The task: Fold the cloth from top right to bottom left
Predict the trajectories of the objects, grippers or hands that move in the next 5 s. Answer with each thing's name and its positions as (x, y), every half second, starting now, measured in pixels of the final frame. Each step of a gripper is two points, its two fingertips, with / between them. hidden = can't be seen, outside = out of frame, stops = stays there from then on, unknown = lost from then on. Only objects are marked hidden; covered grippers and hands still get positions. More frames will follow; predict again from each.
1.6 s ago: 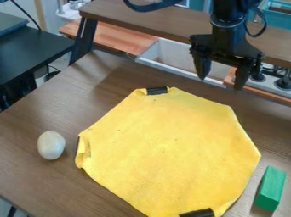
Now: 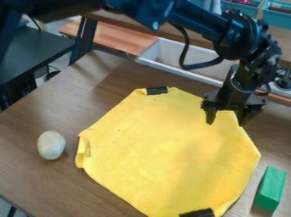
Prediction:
yellow cloth: (168, 151) (168, 151) (168, 151) (168, 151) (168, 151) (167, 151) (160, 152) (148, 155) (139, 155) (130, 158) (126, 159)
black robot gripper: (210, 124)/(241, 126) (217, 128)/(247, 129) (223, 133)/(251, 133) (225, 138)/(251, 139) (226, 139)/(243, 137) (219, 134)/(229, 132) (193, 124)/(203, 121) (152, 123)/(163, 120) (119, 130)/(128, 128) (95, 134)/(105, 132) (80, 136)/(91, 135)

